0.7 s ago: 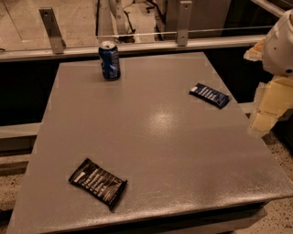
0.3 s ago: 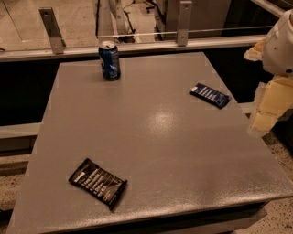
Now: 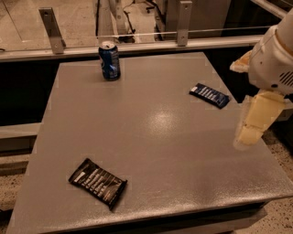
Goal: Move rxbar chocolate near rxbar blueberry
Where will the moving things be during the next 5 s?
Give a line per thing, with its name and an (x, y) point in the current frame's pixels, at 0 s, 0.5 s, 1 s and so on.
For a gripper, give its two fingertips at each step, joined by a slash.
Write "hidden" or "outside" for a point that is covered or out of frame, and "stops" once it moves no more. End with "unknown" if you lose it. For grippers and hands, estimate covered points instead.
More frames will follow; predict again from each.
black rxbar chocolate bar: (98, 183) (98, 183) (98, 183) (98, 183) (98, 183) (98, 183) (98, 183) (98, 183) (98, 183) (104, 172) (118, 151)
robot gripper: (240, 146)/(231, 68) (198, 180)/(192, 95) (178, 192)/(175, 105) (158, 194)/(159, 109) (120, 200)/(131, 117) (98, 215)/(116, 129) (86, 221)/(108, 135) (83, 215)/(104, 142) (84, 197)/(99, 155) (91, 181)/(101, 154) (106, 158)/(114, 134)

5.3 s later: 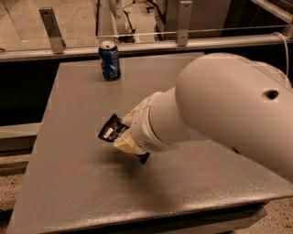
black rxbar chocolate bar: (127, 138) (131, 136) (142, 129) (168, 120) (192, 112) (211, 108) (225, 110) (233, 112) (236, 116) (233, 120) (233, 120)
robot gripper: (115, 144)/(123, 121) (119, 142)/(127, 119) (131, 136)/(137, 114) (158, 126)/(162, 106) (182, 117)/(185, 99) (201, 111)/(205, 95) (217, 109)/(222, 98) (223, 111)/(228, 100) (226, 115)/(231, 103) (223, 122)/(232, 100) (223, 131)/(242, 81)

